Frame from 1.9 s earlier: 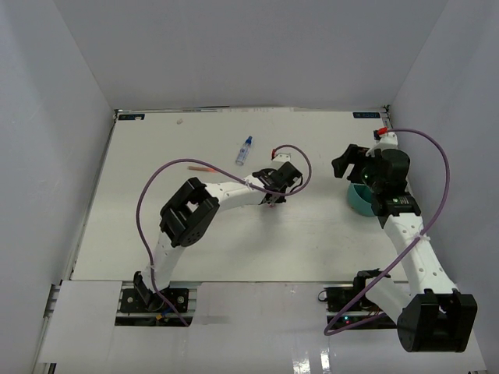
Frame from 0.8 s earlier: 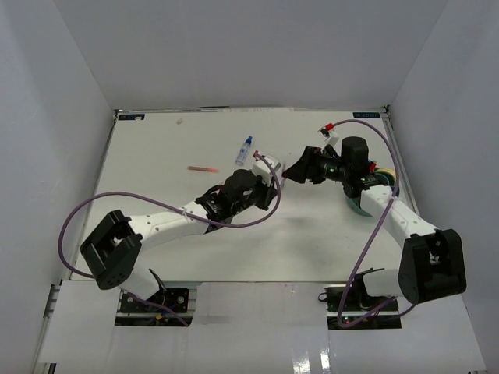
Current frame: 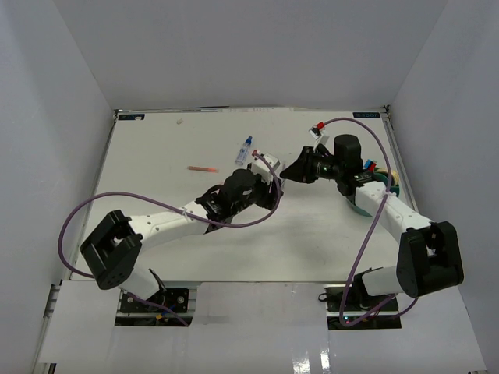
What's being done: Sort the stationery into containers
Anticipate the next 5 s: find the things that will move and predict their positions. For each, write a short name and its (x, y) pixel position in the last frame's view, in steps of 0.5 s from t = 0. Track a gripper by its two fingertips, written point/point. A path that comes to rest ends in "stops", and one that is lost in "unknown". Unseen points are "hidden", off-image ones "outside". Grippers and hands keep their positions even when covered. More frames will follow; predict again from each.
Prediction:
white marker with pink cap: (280, 178) (342, 168) (362, 171) (365, 175) (367, 176) hidden hidden hidden hidden hidden (373, 173)
pink pen: hidden (251, 189) (251, 189) (251, 189) (251, 189) (251, 189) (251, 189) (251, 189) (251, 189) (261, 185) (275, 179)
robot's left gripper: (269, 183)/(283, 192) (238, 176)/(261, 180) (206, 173)/(231, 174) (201, 179)/(225, 181) (201, 178)/(225, 180) (203, 184)/(227, 185) (226, 182)/(249, 184) (237, 192)/(255, 194) (248, 193)/(253, 194) (252, 195)/(253, 196) (271, 187)/(273, 188)
robot's right gripper: (281, 173)/(282, 173) (345, 158)/(348, 158) (370, 160)/(373, 161) (363, 172)/(368, 173) (358, 157)/(378, 163) (347, 150)/(372, 152) (338, 156)/(361, 157) (334, 157)/(358, 157) (331, 160)/(355, 160) (313, 169)/(332, 165) (280, 179)/(294, 175)

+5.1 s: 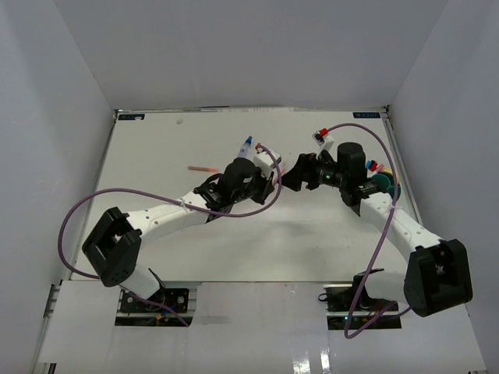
robot's left gripper: (273, 187)/(274, 188) (278, 188)/(279, 190) (267, 181)/(284, 195) (217, 169)/(241, 173) (200, 177)/(224, 179) (199, 177)/(223, 179) (199, 177)/(223, 179) (199, 177)/(224, 179) (200, 178)/(224, 180) (201, 179)/(225, 181) (187, 167)/(207, 170)
robot's right gripper: (278, 179)/(292, 175) (277, 177)/(284, 175) (284, 173)/(286, 173) (348, 165)/(351, 166) (397, 172)/(401, 174) (400, 174)/(403, 175) (400, 175)/(403, 177) (403, 181)/(406, 183) (392, 185)/(402, 192) (380, 172)/(404, 184) (346, 166)/(369, 170)

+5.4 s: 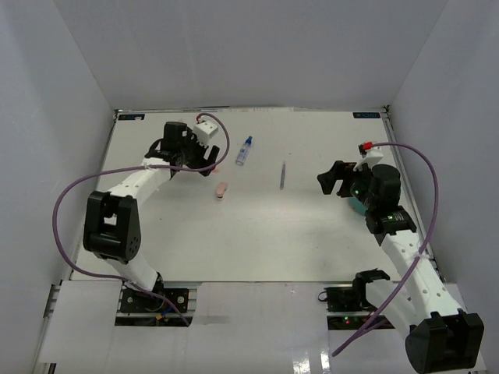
orange highlighter: (203, 169) (203, 169) (203, 169) (203, 170) (203, 176) (209, 175) (243, 179) (251, 182) (251, 182) (253, 182) (347, 165)
robot's left gripper: (197, 154)/(214, 166) (200, 164)/(213, 176) (199, 164)/(211, 174) (201, 167)/(208, 173) (204, 177)/(205, 178) (210, 180)/(211, 181) (247, 180)/(248, 181) (251, 182)/(252, 183) (251, 183)/(252, 184) (244, 175)/(255, 190) (223, 171)/(244, 183)
robot's right gripper: (319, 175)/(341, 174) (312, 178)/(333, 175) (310, 181)/(331, 177) (309, 181)/(329, 177) (307, 182)/(327, 177) (300, 187)/(318, 180) (277, 180)/(289, 173) (257, 176)/(267, 173) (254, 175)/(258, 174) (258, 173)/(260, 173) (350, 161)/(353, 162)

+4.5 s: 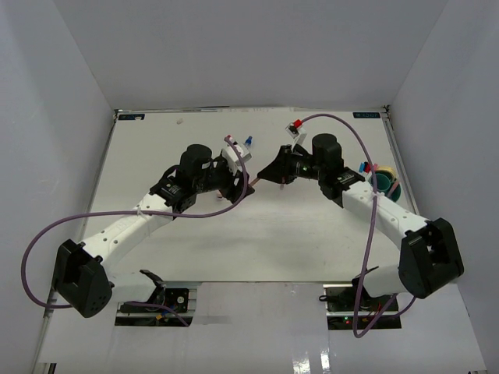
orange highlighter: (253, 182) (350, 165) hidden hidden (387, 196) hidden hidden hidden (387, 196) hidden hidden
grey-purple pen: (283, 175) (283, 175) (283, 175) (283, 175) (283, 175) (283, 175) (283, 175) (283, 175) (283, 175) (287, 177) (294, 180)
robot's left gripper: (244, 175)/(255, 190) (223, 171)/(244, 183) (212, 168)/(236, 176) (206, 163)/(231, 171) (207, 164)/(232, 171) (209, 169)/(234, 176) stops
robot's right gripper: (259, 173)/(260, 173) (350, 161)/(353, 162) (401, 173)/(404, 174) (398, 183)/(401, 184) (388, 182)/(405, 190) (369, 158)/(392, 166) (305, 155)/(325, 156) (284, 157)/(300, 157) (278, 164)/(291, 164) (283, 167)/(289, 167) (290, 171)/(292, 171)

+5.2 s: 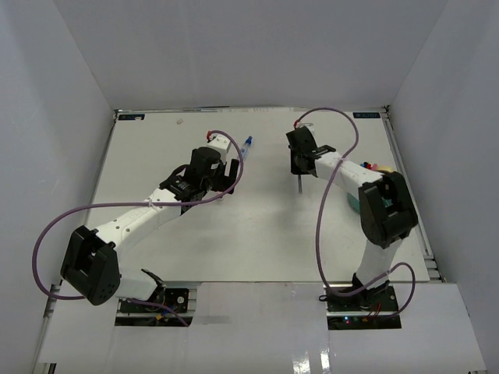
robot's left gripper: (208, 172)/(232, 179) (208, 172)/(232, 180) (208, 172)/(233, 179) (209, 172)/(233, 179) (209, 172)/(233, 179) (209, 172)/(233, 179) (209, 173)/(233, 180) (209, 183)/(232, 187) (213, 192)/(233, 195) (216, 193)/(230, 195) (221, 195)/(228, 196)
robot's right gripper: (299, 169)/(301, 169) (383, 166)/(386, 167) (419, 168)/(422, 170) (412, 169)/(414, 171) (398, 179)/(405, 182) (393, 173)/(407, 180) (386, 151)/(410, 161) (347, 160)/(370, 164) (328, 168)/(350, 168) (324, 170)/(346, 168) (323, 170)/(345, 168)

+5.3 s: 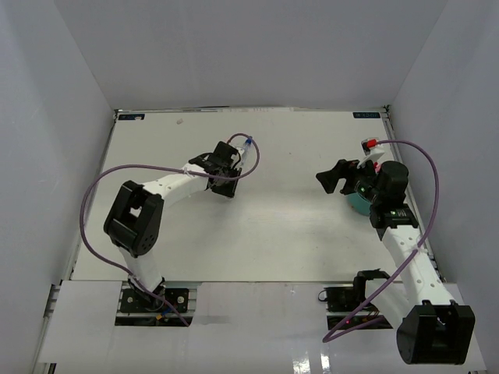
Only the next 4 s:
small pink stapler: hidden hidden (261, 186) (265, 187) (265, 188) (282, 182) hidden hidden hidden
robot's left gripper: (228, 193)/(234, 195) (248, 183)/(251, 188) (258, 186)/(258, 193) (262, 190)/(262, 196) (262, 191)/(262, 198) (258, 177)/(263, 200) (228, 170)/(246, 184) (213, 167)/(235, 179) (212, 166)/(233, 178)
robot's right gripper: (317, 174)/(337, 170) (296, 188)/(306, 174) (276, 187)/(279, 168) (268, 190)/(270, 175) (267, 191)/(267, 184) (282, 183)/(286, 177) (333, 178)/(341, 173) (350, 187)/(358, 182) (359, 189)/(367, 184)

